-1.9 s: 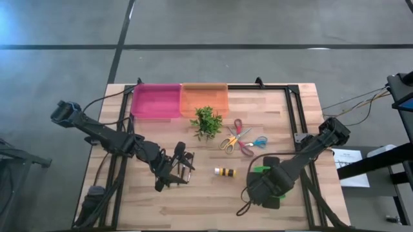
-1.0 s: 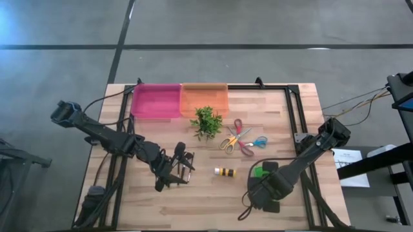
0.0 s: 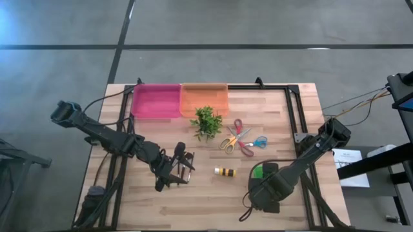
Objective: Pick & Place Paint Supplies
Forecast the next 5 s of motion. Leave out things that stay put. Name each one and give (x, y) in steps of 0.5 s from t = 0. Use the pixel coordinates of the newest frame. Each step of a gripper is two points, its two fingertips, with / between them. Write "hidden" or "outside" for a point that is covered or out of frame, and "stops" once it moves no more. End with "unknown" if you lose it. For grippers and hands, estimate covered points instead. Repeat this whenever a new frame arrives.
robot's left gripper: (195, 170)/(187, 183) (195, 170)/(187, 183) (195, 170)/(187, 183) (195, 170)/(187, 183) (195, 170)/(188, 183) (195, 170)/(188, 183) (195, 170)/(187, 183) (195, 170)/(187, 183) (194, 166)/(188, 179) (190, 163)/(183, 177) (189, 164)/(182, 177)
robot's right gripper: (268, 194)/(268, 184) (264, 189)/(265, 178) (251, 178)/(251, 169) (249, 172)/(249, 172) (251, 174)/(251, 174) (253, 174)/(253, 174) (255, 173)/(255, 173) (238, 177)/(238, 177) (226, 170)/(224, 164) (218, 176)/(216, 166) (215, 174)/(214, 164)

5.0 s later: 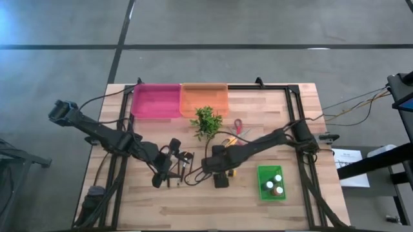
yellow paint bottle with white cap: (225, 172) (225, 172) (225, 172) (225, 172) (226, 172) hidden hidden (212, 181) stops
robot's right gripper: (215, 174)/(214, 164) (217, 176)/(217, 165) (217, 174)/(217, 168) (216, 177)/(215, 173) (218, 180)/(217, 172) (217, 177)/(216, 173) (210, 183)/(209, 178) (208, 182)/(208, 177) (208, 182)/(208, 177) (207, 182)/(206, 177) (218, 192)/(214, 188)

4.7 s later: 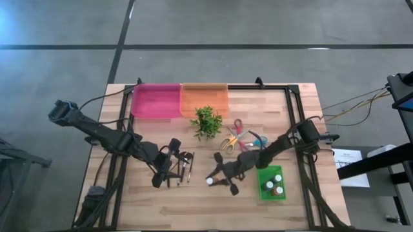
yellow paint bottle with white cap: (211, 181) (215, 184) (220, 186) (220, 187) (218, 186) (216, 184) (211, 187) (208, 194) (208, 194) (208, 194) hidden
robot's right gripper: (208, 185)/(206, 180) (219, 192)/(215, 188) (220, 191)/(216, 187) (219, 192)/(215, 188) (218, 191)/(214, 188) (216, 188)/(212, 185) (215, 188)/(208, 180) (214, 188)/(207, 180) (208, 198)/(201, 191) (212, 198)/(206, 189) (209, 202)/(202, 194)

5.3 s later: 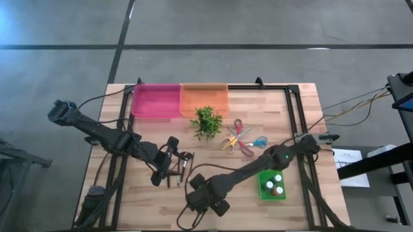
robot's right gripper: (210, 201)/(203, 193) (212, 200)/(205, 192) (212, 199)/(206, 192) (210, 197)/(207, 192) (211, 194)/(208, 188) (218, 184)/(216, 178) (216, 180)/(213, 174) (216, 180)/(213, 175) (213, 181)/(210, 176) stops

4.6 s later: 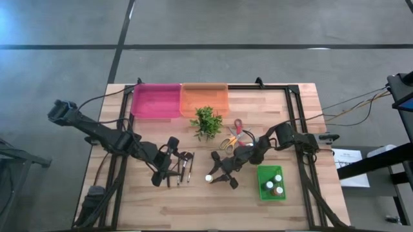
robot's left gripper: (188, 161)/(182, 174) (188, 161)/(182, 175) (188, 161)/(182, 175) (197, 164)/(191, 177) (208, 169)/(201, 181) (206, 178)/(200, 185) (208, 181)/(207, 183) (210, 179)/(210, 179) stops

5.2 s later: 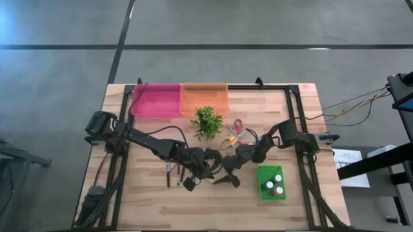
robot's left gripper: (212, 178)/(212, 179) (214, 178)/(213, 179) (215, 174)/(213, 177) (194, 166)/(191, 170) (176, 158)/(173, 163) stops
robot's right gripper: (213, 183)/(206, 173) (218, 183)/(211, 172) (218, 183)/(211, 172) (218, 176)/(213, 164) (222, 175)/(217, 163) (215, 183)/(210, 171) (215, 183)/(210, 172) (215, 184)/(210, 172) (214, 184)/(210, 172) (214, 181)/(211, 175) (219, 182)/(217, 178)

